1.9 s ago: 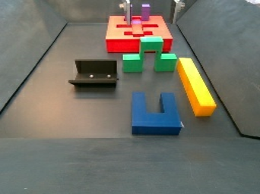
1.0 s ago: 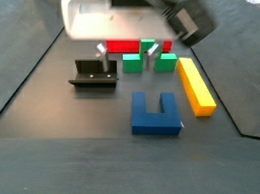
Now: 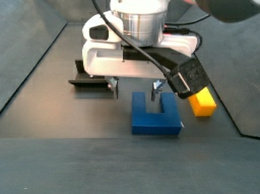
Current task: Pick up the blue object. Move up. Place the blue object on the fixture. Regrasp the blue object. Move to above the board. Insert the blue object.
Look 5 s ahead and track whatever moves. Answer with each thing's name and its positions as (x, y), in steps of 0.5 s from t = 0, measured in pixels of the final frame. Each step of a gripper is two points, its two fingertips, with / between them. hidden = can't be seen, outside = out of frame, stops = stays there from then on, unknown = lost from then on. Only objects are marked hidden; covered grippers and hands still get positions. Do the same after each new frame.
blue U-shaped block: (156, 114) (156, 114) (156, 114) (152, 116) (152, 114) (152, 112) (153, 104) (153, 94) (139, 91) (121, 79) (110, 67)
gripper: (116, 95)/(150, 98) (117, 98)/(150, 101) (117, 100)/(150, 103) (126, 100)/(141, 101) (127, 99)/(141, 100) (126, 96)/(141, 97) (127, 90)/(142, 91) (126, 79)/(142, 80) (112, 73)/(128, 75) (97, 62)/(113, 64) (88, 45)/(103, 46)

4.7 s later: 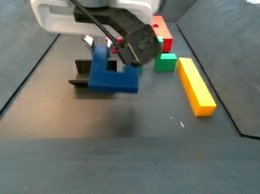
blue U-shaped block: (114, 71) (107, 65) (99, 58) (92, 51) (87, 53) (86, 51) (87, 55) (90, 56) (91, 58) (90, 60) (90, 62)
gripper: (92, 54)/(108, 55) (84, 41)/(99, 42) (75, 35)/(90, 37) (71, 34)/(85, 35) (66, 35)/(80, 37) (66, 35)/(80, 36) (67, 39)/(81, 40) (69, 41)/(83, 42) (70, 44)/(83, 44) (69, 45)/(82, 46) (60, 45)/(90, 46)

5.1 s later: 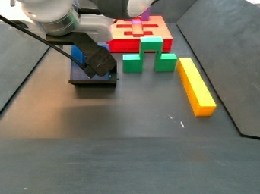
gripper: (60, 45)/(90, 46) (56, 33)/(87, 35) (46, 25)/(77, 26) (43, 25)/(74, 25) (43, 31)/(73, 31) (41, 29)/(71, 29) (45, 32)/(76, 32) (51, 32)/(82, 32) (55, 40)/(85, 40) (59, 46)/(87, 47) (61, 54)/(89, 54)

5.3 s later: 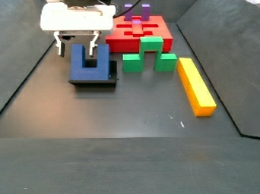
blue U-shaped block: (90, 63) (88, 63) (89, 63) (88, 57) (83, 42) hidden hidden hidden hidden hidden (130, 0)
gripper: (61, 55)/(90, 56) (69, 56)/(82, 56) (71, 56)/(84, 56) (71, 56)/(84, 56) (66, 49)/(80, 49) outside outside outside outside outside outside

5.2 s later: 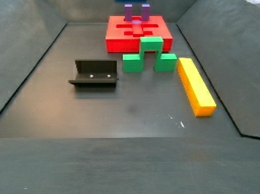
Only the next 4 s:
blue U-shaped block: (130, 0) (129, 6) (131, 13) (135, 16) (139, 17) (140, 20) (140, 26) (139, 30) (139, 31)
gripper: outside outside (114, 4)/(125, 6) (117, 8)/(128, 9) (122, 8)/(133, 9) (123, 12)/(134, 12) (123, 19)/(134, 19) (123, 26)/(133, 26) (123, 26)/(133, 26)

